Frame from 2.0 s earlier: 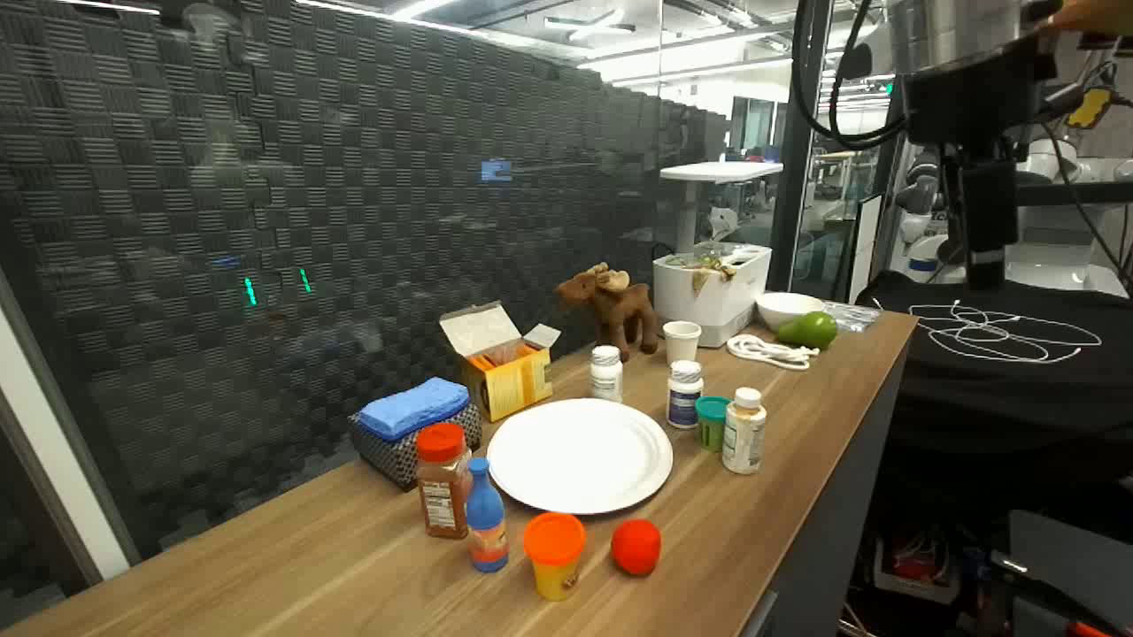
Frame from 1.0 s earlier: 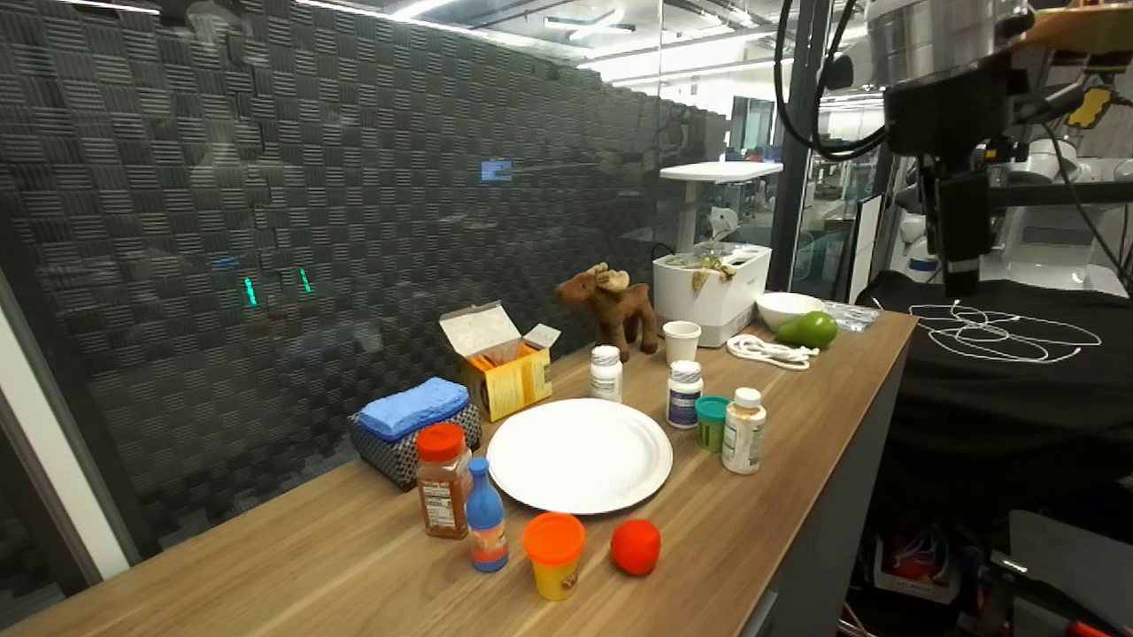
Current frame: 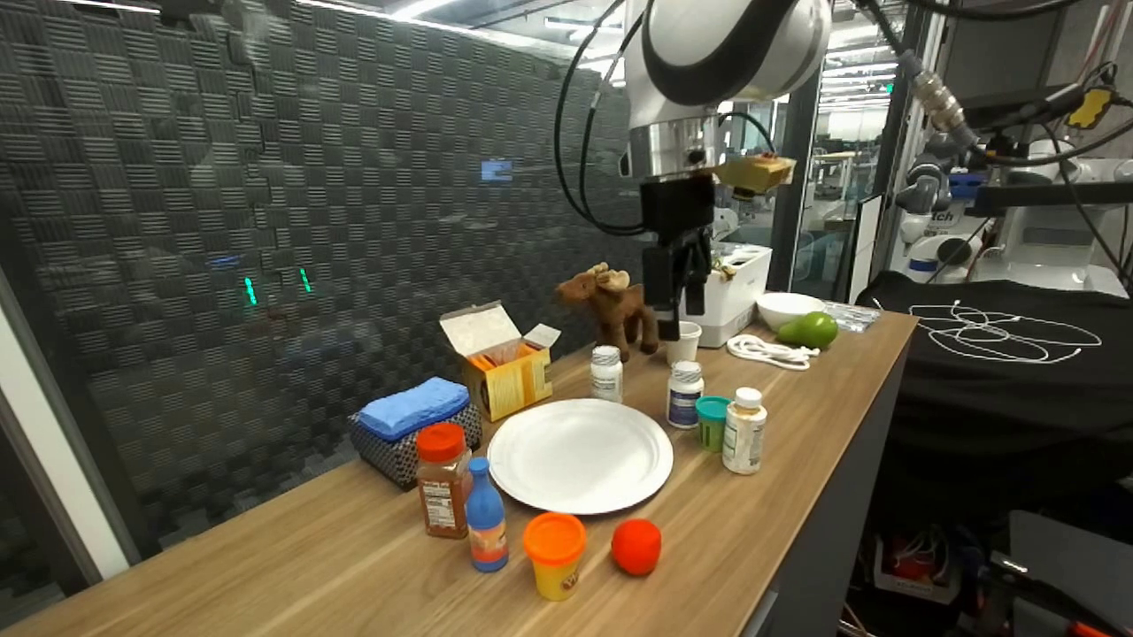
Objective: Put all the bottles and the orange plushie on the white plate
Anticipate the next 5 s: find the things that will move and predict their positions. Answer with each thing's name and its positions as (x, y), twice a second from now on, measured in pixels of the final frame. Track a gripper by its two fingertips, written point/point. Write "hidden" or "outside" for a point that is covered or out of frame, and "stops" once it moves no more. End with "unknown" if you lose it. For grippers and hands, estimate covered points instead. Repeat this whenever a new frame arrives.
white pill bottle: (605, 375) (605, 375) (605, 375) (606, 375) (602, 368) (592, 355) (571, 378) (565, 404) (552, 404) stops
gripper: (696, 316)/(673, 340) (652, 339)/(624, 362) (633, 340)/(605, 365) (624, 348)/(603, 367) (621, 352)/(607, 364) (609, 326)/(595, 340) (579, 351)/(565, 368) (577, 377)/(563, 395) (562, 373)/(546, 391) (563, 366)/(533, 394) (587, 331)/(550, 362)

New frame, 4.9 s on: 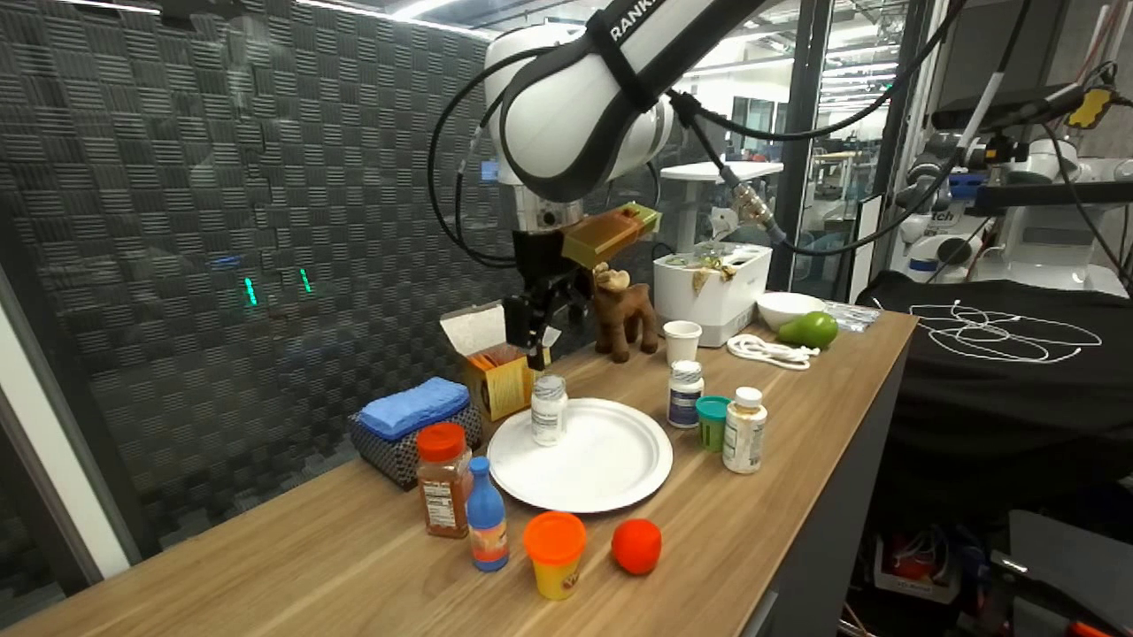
pill bottle with blue label: (685, 395) (685, 395) (685, 395) (685, 395) (685, 395) (685, 395) (681, 383) (663, 369) (627, 387) (598, 402) (594, 404)
gripper: (578, 337)/(540, 368) (666, 320)/(631, 350) (731, 337)/(695, 366) (728, 346)/(690, 372) (720, 355)/(680, 379) (709, 369)/(674, 390) (696, 361)/(677, 372) (672, 337)/(653, 347) (627, 372)/(609, 388) (601, 371)/(584, 387) (596, 371)/(579, 387)

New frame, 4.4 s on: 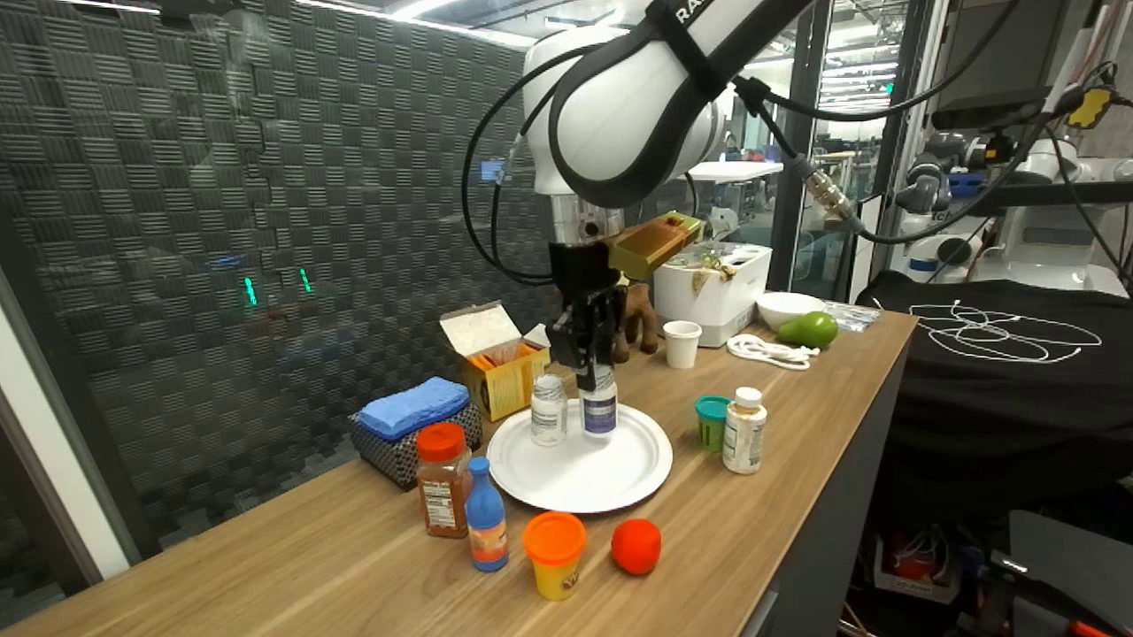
gripper: (606, 372)/(589, 388) (595, 371)/(578, 386) (597, 373)/(580, 389) (601, 373)/(574, 396) (613, 333)/(574, 361) (697, 316)/(653, 341) (756, 357)/(710, 384) (772, 371)/(727, 399) (767, 391)/(746, 404) (769, 396)/(753, 406) (774, 371)/(760, 384)

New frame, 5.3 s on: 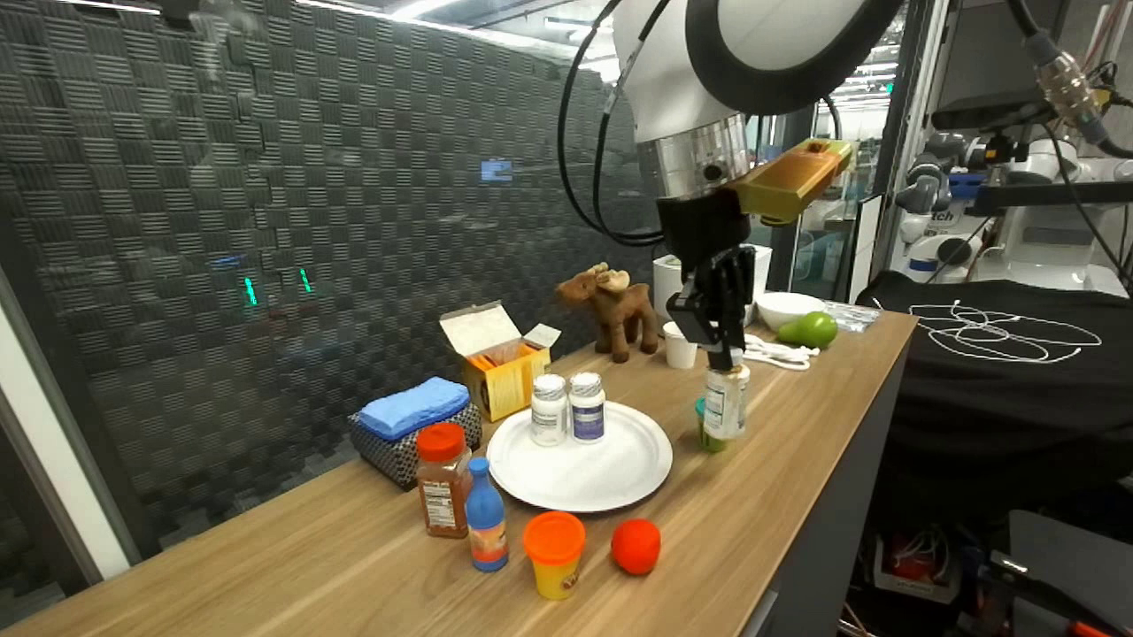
beige pill bottle with white cap: (726, 395) (668, 401) (632, 409) (629, 417) stops
gripper: (733, 352)/(722, 367) (666, 368)/(654, 383) (640, 370)/(628, 383) (638, 381)/(626, 395) (639, 369)/(618, 395) (667, 308)/(631, 344) (721, 332)/(687, 365) (721, 333)/(687, 367) (724, 349)/(690, 382) (738, 373)/(703, 405) (744, 409)/(709, 438)

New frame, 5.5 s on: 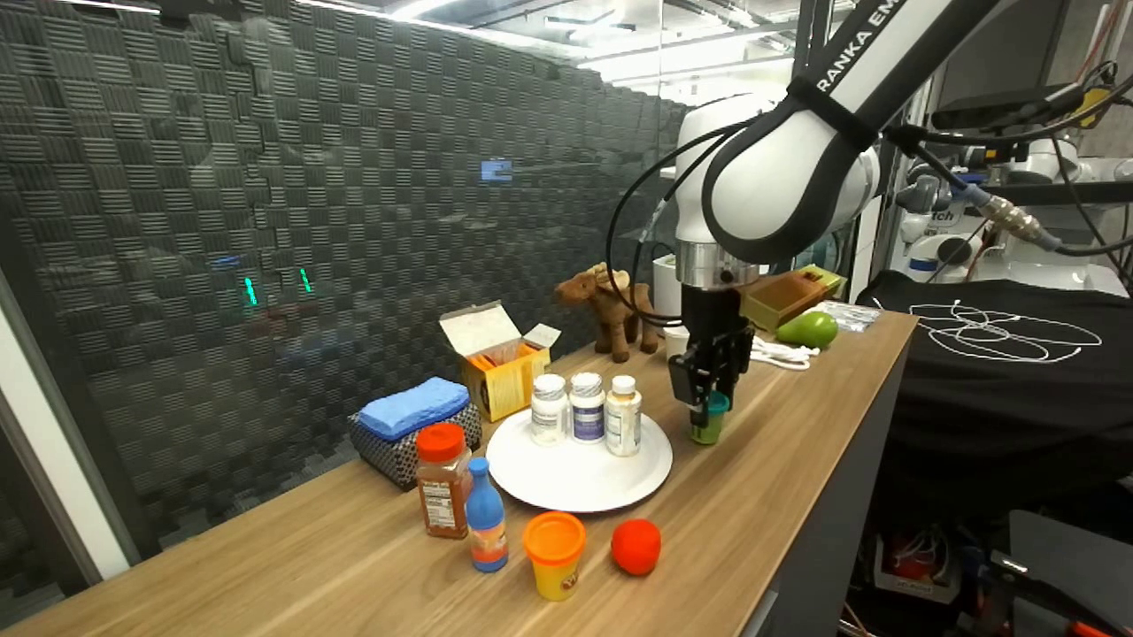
green tub with teal lid: (708, 418) (715, 403) (701, 414) (667, 438) (639, 449) (628, 454) (621, 458) (616, 458) (616, 458) hidden hidden
gripper: (723, 410)/(702, 426) (732, 395)/(707, 413) (720, 402)/(695, 425) (683, 433)/(658, 456) (651, 440)/(624, 461) (646, 447)/(619, 468) (644, 448)/(615, 471) (650, 431)/(602, 468) (645, 444)/(593, 489) (626, 496)/(579, 566) (610, 521)/(570, 602)

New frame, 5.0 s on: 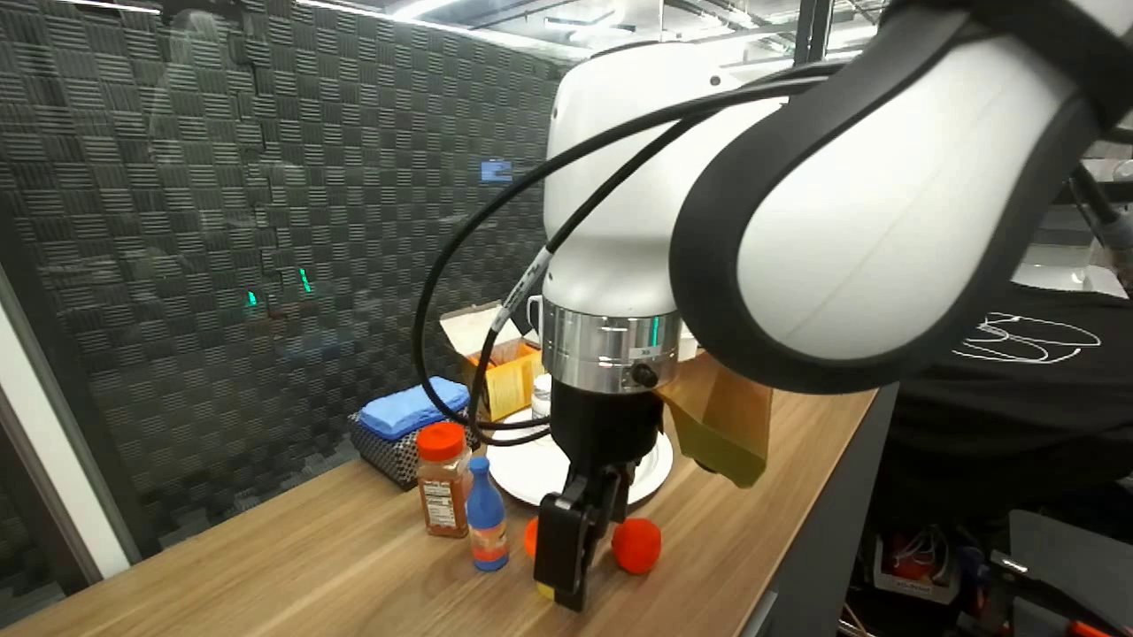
yellow tub with orange lid: (554, 554) (554, 553) (559, 547) (542, 524) (546, 466) (543, 445) (531, 444) stops
gripper: (610, 521)/(570, 602) (575, 508)/(535, 583) (568, 520)/(547, 563) (552, 495)/(527, 538) (560, 434)/(536, 470) (553, 422)/(527, 455) (543, 425)/(517, 454) (535, 427)/(503, 459) (526, 408)/(475, 457) (506, 361)/(448, 410) (547, 395)/(486, 447)

